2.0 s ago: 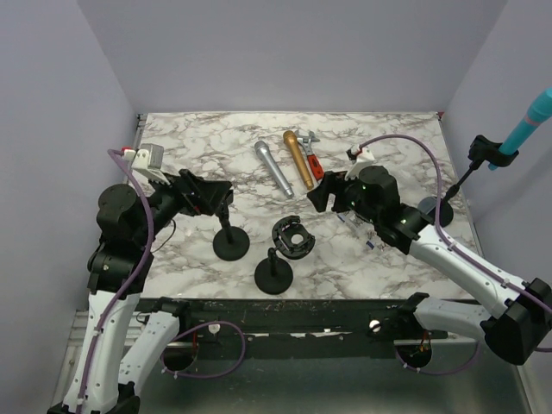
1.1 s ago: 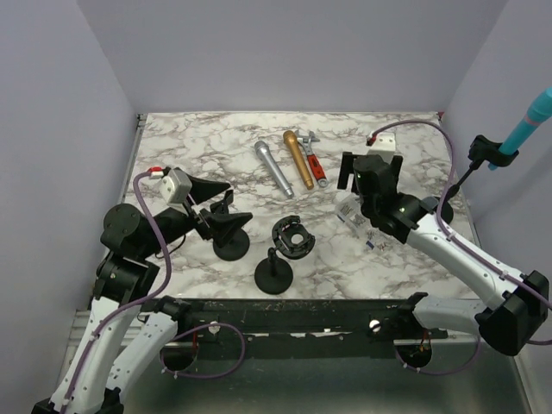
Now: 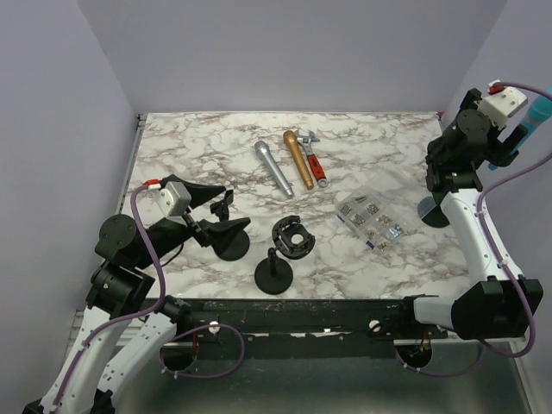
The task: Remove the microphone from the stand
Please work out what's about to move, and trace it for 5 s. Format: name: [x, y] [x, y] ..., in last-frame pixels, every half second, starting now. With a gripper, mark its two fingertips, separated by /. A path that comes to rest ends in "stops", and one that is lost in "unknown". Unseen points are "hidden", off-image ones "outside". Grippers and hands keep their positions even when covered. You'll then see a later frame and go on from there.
blue microphone: [524, 129] [524, 129] [523, 125] [519, 120] [521, 112] [522, 112] [531, 128] [516, 97] [404, 94] [348, 127] [342, 137]
black microphone stand with ring clip: [461, 183] [461, 183] [461, 181] [461, 178] [464, 172] [468, 175] [475, 191] [449, 160] [351, 185] [332, 217] [328, 225]
robot's left gripper: [226, 188]/[250, 217] [228, 189]/[251, 219] [230, 190]/[252, 220] [231, 190]/[253, 221] [233, 190]/[255, 220] [233, 190]/[255, 221] [237, 194]/[257, 225] [239, 195]/[259, 226] [241, 192]/[263, 220] [239, 190]/[262, 216] [261, 204]/[279, 234]
robot's right gripper: [490, 112]/[521, 137] [504, 116]/[533, 141] [513, 120]/[534, 136] [516, 121]/[528, 129] [523, 112]/[536, 121] [527, 115]/[539, 124] [537, 133]/[549, 143] [497, 94]/[515, 100] [368, 108]/[379, 104] [314, 152]/[324, 145] [317, 156]/[328, 149]

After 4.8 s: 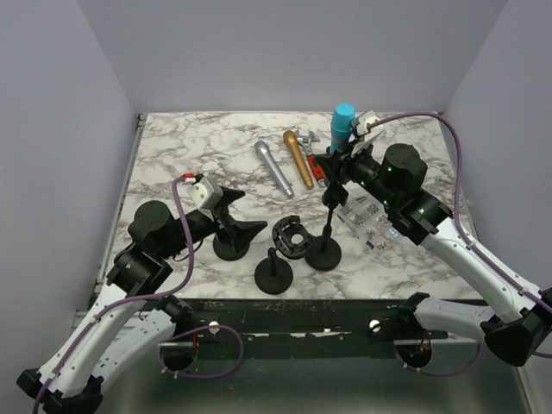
blue microphone: [339, 138] [345, 136] [350, 135] [353, 136] [353, 137] [356, 138] [378, 120] [428, 123] [427, 131] [373, 137] [332, 145]
robot's left gripper: [247, 194]/[267, 222] [286, 199]/[315, 221] [309, 183]/[345, 195] [318, 187]/[355, 199] [326, 183]/[363, 193] [340, 191]/[348, 194] [336, 194]/[347, 198] [328, 197]/[357, 209] [320, 188]/[355, 203] [309, 172]/[329, 196] [312, 185]/[323, 201]
robot's right gripper: [316, 155]/[326, 148] [321, 152]/[333, 147] [325, 150]/[337, 146] [327, 152]/[339, 148] [327, 152]/[339, 148] [328, 153]/[340, 149] [345, 122]/[359, 119] [394, 118]/[408, 117] [386, 131]/[400, 130] [336, 142]/[346, 136] [296, 164]/[299, 159]

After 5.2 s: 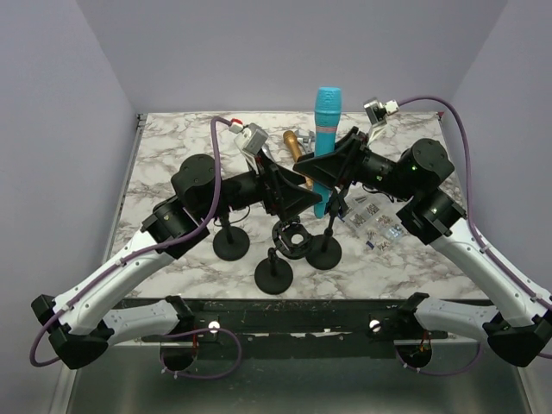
blue microphone: [325, 149] [299, 143] [235, 126] [188, 158] [223, 173] [234, 183] [244, 187] [260, 187] [275, 184] stops
silver microphone: [273, 168] [273, 168] [273, 168] [273, 168] [273, 168] [273, 168] [273, 168] [277, 167] [285, 163] stops
robot's left gripper: [306, 180]/[321, 196] [320, 186]/[323, 188] [251, 161]/[258, 161] [203, 178]/[208, 174] [232, 191]/[235, 186] [247, 198]/[249, 193] [249, 204]/[253, 197] [249, 206]/[256, 195] [240, 195]/[246, 184] [213, 151]/[222, 141] [212, 151]/[225, 149]
robot's right gripper: [295, 164]/[298, 158] [293, 163]/[297, 157] [368, 136]/[390, 136] [389, 141]/[413, 145] [395, 145]/[418, 150] [402, 147]/[424, 152] [402, 147]/[424, 153] [401, 147]/[423, 153] [396, 150]/[420, 156] [364, 180]/[392, 181] [340, 202]/[356, 200]

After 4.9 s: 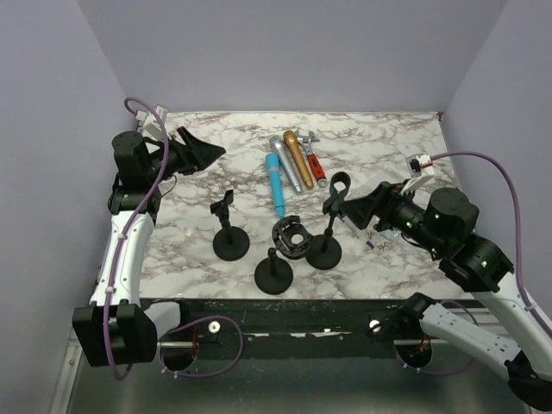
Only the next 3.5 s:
robot's left gripper: [211, 150]/[223, 148] [214, 149]/[227, 149] [217, 149]/[230, 150] [219, 150]/[231, 151] [224, 151]/[236, 153] [229, 153]/[241, 156] [223, 158]/[241, 173] [155, 178]/[189, 203]
robot's right gripper: [340, 202]/[359, 199] [333, 194]/[346, 193] [336, 200]/[347, 199] [328, 218]/[339, 219] [325, 219]/[337, 221] [328, 212]/[352, 215] [368, 178]/[400, 180] [441, 166]/[478, 171]

